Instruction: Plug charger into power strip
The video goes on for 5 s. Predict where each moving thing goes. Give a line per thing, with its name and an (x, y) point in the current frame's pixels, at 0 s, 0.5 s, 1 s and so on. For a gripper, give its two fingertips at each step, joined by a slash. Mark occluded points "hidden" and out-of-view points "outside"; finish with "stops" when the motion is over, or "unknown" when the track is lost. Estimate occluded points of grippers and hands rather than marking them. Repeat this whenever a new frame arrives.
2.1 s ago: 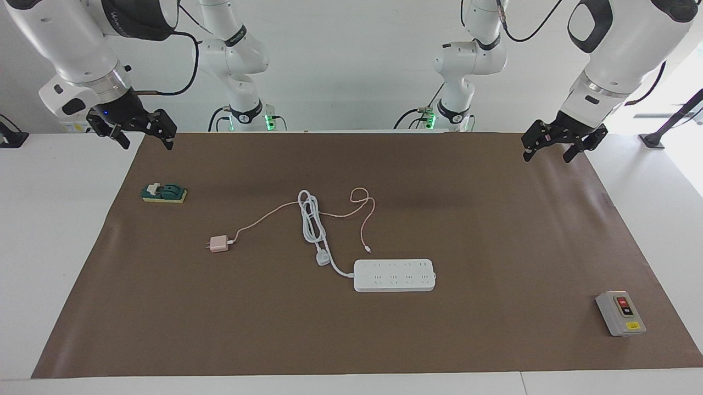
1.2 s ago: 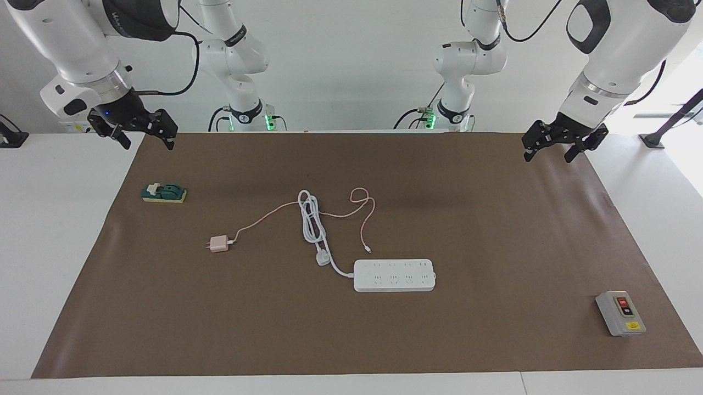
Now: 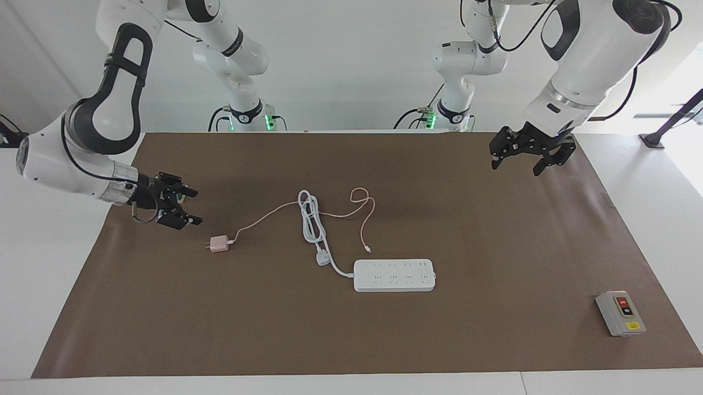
pink charger with cable: (219, 244) (219, 244) (219, 244) (219, 244) (219, 244) (220, 244) (230, 240) (281, 235) (348, 232) (385, 228) (408, 222)
robot's left gripper: (479, 168)/(515, 177) (473, 166)/(487, 181) (464, 187)/(462, 206) (458, 199)/(451, 216) (455, 199)/(448, 215) (443, 205)/(433, 222) (432, 226)/(423, 240) (429, 219)/(422, 235) (424, 218)/(416, 234) stops
robot's right gripper: (198, 203)/(201, 229) (208, 219)/(210, 245) (215, 225)/(217, 252) (215, 229)/(216, 256) (216, 233)/(217, 256) (219, 239)/(219, 252) (233, 235)/(233, 249) (283, 228)/(284, 244) (343, 226)/(344, 242) (383, 223)/(385, 239) (404, 217)/(407, 232)

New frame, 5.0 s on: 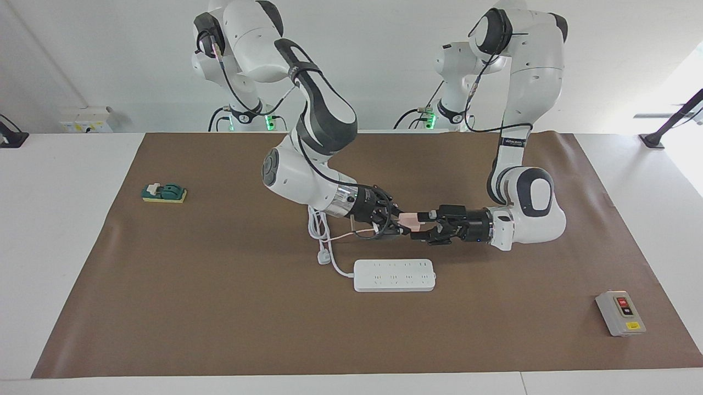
pink charger with cable: (408, 222) (406, 223) (406, 224) (406, 224) (408, 223) (415, 221) (446, 215) (500, 201) (541, 195) (555, 197) (554, 201)
robot's left gripper: (421, 218)/(414, 236) (418, 217)/(412, 236) (416, 216)/(410, 235) (410, 221)/(407, 229) (410, 220)/(408, 227) (413, 218)/(412, 225) (442, 214)/(445, 221) (503, 197)/(510, 203) (538, 190)/(548, 194) (559, 191)/(569, 193) (550, 200)/(560, 197)
robot's right gripper: (404, 217)/(408, 232) (403, 218)/(406, 233) (402, 218)/(405, 234) (401, 219)/(405, 234) (399, 215)/(403, 238) (366, 222)/(364, 257) (290, 224)/(281, 258) (251, 212)/(256, 240) (195, 200)/(218, 215) (148, 188)/(185, 189) (132, 156)/(172, 153)

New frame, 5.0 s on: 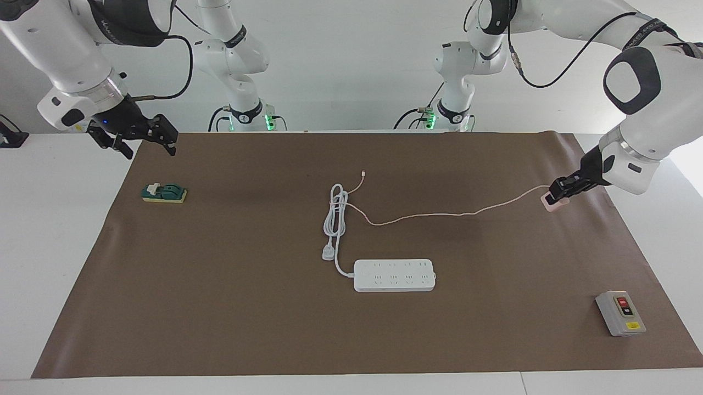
pink charger with cable: (555, 201) (517, 218) (480, 236) (449, 255) (432, 260) (431, 268) (430, 267) (428, 262) stops
robot's left gripper: (551, 200)/(561, 197) (515, 218)/(522, 212) (478, 243)/(481, 233) (451, 262)/(450, 251) (433, 267)/(432, 256) (431, 274)/(429, 263) (430, 272)/(428, 261) (429, 267)/(427, 257) stops

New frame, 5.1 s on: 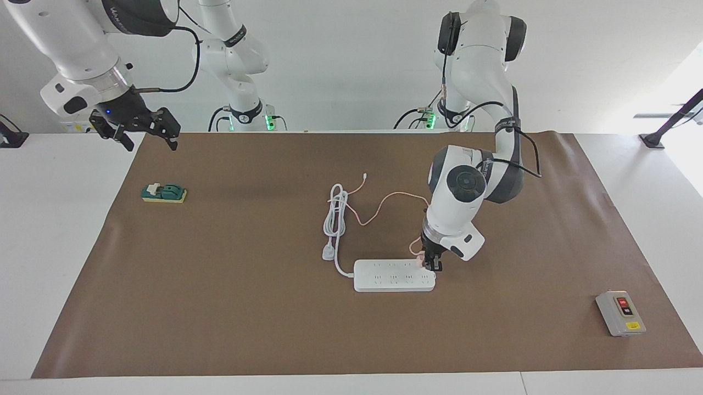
robot's left gripper: (427, 265)/(425, 255) (426, 266)/(425, 256) (425, 267)/(424, 257) (433, 273)/(429, 251) (473, 265)/(473, 235) (535, 240)/(550, 217) (569, 206)/(595, 194) (575, 184)/(605, 175) (577, 164)/(611, 161) (551, 145)/(585, 144) (528, 148)/(564, 148)

